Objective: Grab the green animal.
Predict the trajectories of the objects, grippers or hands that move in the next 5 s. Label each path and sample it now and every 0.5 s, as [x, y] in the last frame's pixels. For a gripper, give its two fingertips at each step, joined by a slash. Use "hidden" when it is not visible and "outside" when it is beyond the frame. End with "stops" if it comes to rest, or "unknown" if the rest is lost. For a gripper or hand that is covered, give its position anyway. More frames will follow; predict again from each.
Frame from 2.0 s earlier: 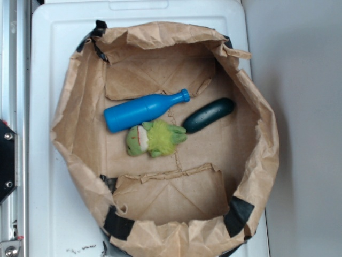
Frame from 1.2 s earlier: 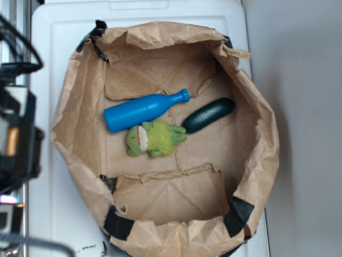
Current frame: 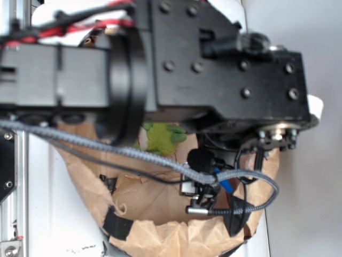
blue plastic bottle: hidden hidden hidden [143, 111] [143, 111] [132, 90] [126, 79] [126, 79] [126, 79] hidden hidden
black robot gripper: [216, 83]/[214, 142] [221, 83]/[217, 142] [208, 91]/[203, 142] [193, 89]/[179, 135] [142, 99]/[123, 142] [142, 106]/[127, 151] [144, 112]/[136, 153] [153, 101]/[140, 141] [152, 88]/[136, 131] [154, 95]/[140, 138] [159, 108]/[148, 148]

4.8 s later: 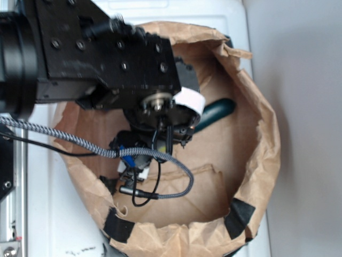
green plush frog: [153, 140] [153, 139] [157, 138] [147, 130] [143, 127] [143, 127] [143, 127] [143, 127] [143, 127] [137, 131] [136, 133]
dark green cucumber: [208, 115] [208, 115] [209, 115] hidden [237, 112] [223, 111] [213, 112] stops
black robot gripper: [159, 104]/[147, 147] [158, 113]/[149, 149] [174, 110]/[167, 141] [208, 105]/[204, 139] [222, 99]/[218, 136] [210, 86]/[205, 126] [191, 74]/[184, 114] [174, 68]/[168, 108] [168, 70]/[163, 110] [167, 82]/[161, 123] [163, 80]/[152, 120]

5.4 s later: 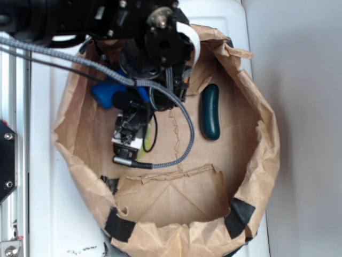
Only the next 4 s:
green plush frog: [135, 134] [134, 138] [132, 139] [134, 139] [135, 139] [136, 140] [139, 142] [143, 144] [145, 145]
black robot gripper: [159, 78]/[144, 118] [168, 81]/[149, 118] [184, 86]/[158, 118] [183, 86]/[154, 117] [172, 95]/[141, 122] [160, 116]/[128, 138] [158, 131]/[128, 149] [159, 134]/[135, 150] [160, 135]/[139, 150]

